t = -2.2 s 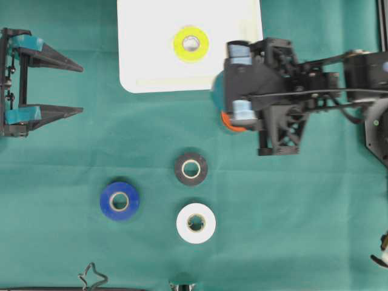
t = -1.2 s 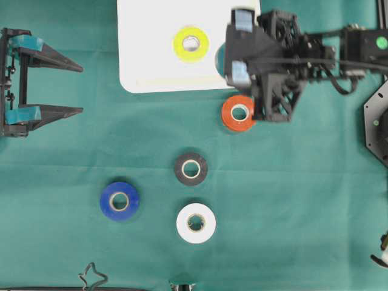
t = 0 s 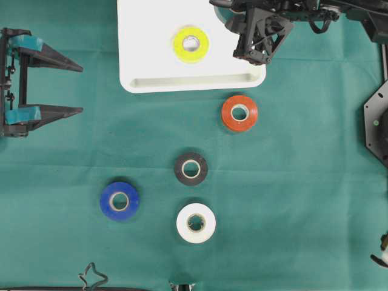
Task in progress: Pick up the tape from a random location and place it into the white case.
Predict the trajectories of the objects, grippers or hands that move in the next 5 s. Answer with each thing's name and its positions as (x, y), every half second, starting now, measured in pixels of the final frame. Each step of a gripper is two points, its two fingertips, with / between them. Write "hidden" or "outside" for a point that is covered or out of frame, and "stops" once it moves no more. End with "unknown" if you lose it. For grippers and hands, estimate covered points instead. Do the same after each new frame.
teal tape roll: (235, 5) (235, 5) (234, 15) (230, 32) (228, 41) stops
robot's right gripper: (223, 26)/(229, 10) (224, 26)/(229, 11) (225, 30)/(231, 15) (217, 54)/(222, 41) (216, 59)/(221, 47) (218, 56)/(223, 43) (213, 66)/(227, 33) (215, 51)/(230, 15) (232, 25)/outside (230, 30)/outside (219, 85)/(227, 40)

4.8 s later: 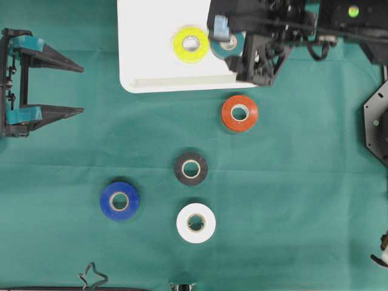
robot's left gripper: (83, 68)/(82, 115) (83, 67)/(82, 114) (83, 67)/(82, 114) (83, 67)/(83, 114) (83, 69)/(83, 115) (83, 70)/(82, 116) (84, 84)/(79, 130) (79, 125)/(64, 171) (79, 136)/(61, 182) (100, 143)/(83, 190) (163, 165)/(147, 213)
robot's right gripper: (222, 62)/(234, 18) (217, 99)/(223, 53) (249, 99)/(255, 51) (273, 115)/(275, 69) (282, 130)/(281, 88) stops

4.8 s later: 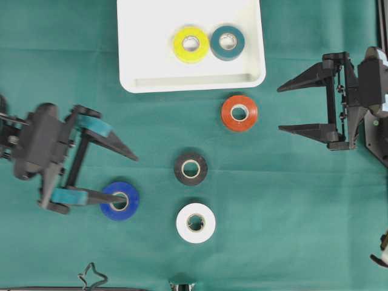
robot's left gripper: (136, 155)/(120, 203) (200, 178)/(184, 227) (223, 186)/(208, 235) (220, 189)/(206, 235) (217, 197)/(201, 244) (218, 199)/(202, 246) (219, 200)/(202, 246) (219, 199)/(203, 245) (215, 198)/(200, 239) (214, 199)/(198, 236) (208, 197)/(195, 227)

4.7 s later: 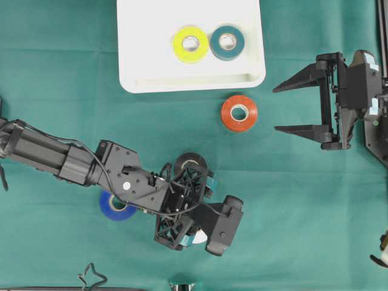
white tape roll: (196, 223) (195, 223) (195, 223) (193, 224) (190, 227) (186, 229) (181, 229) (181, 229) (175, 230) (162, 233) (132, 228)
robot's left gripper: (209, 196)/(193, 232) (203, 207)/(199, 217) (203, 207)/(199, 216) (202, 207)/(198, 216) (205, 208)/(200, 219) (202, 208)/(196, 219) (198, 206)/(192, 219) (197, 206)/(192, 218) (198, 205)/(192, 218) (178, 210)/(171, 222) (141, 204)/(135, 216)

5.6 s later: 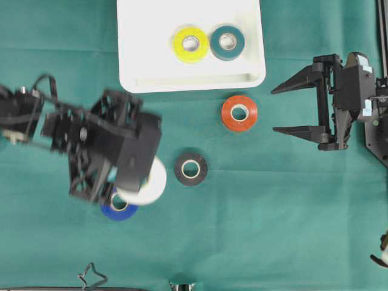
white tape roll: (142, 181) (142, 95) (140, 33) (143, 16) (146, 17) (149, 20) (152, 31) (155, 41) (155, 43) stops
robot's left gripper: (148, 158)/(144, 170) (145, 73)/(144, 84) (137, 6)/(140, 18) outside/(144, 7) outside/(145, 7) (148, 4)/(150, 15) (156, 22)/(158, 31) (152, 25)/(155, 34) (152, 26)/(154, 35) (148, 12)/(157, 50) (144, 3)/(155, 43)

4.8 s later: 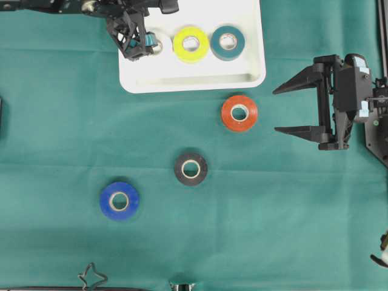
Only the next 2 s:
robot's left gripper: (147, 10)/(157, 48) outside/(146, 34) (148, 26)/(153, 70) (164, 73)/(163, 118) (159, 70)/(159, 117)

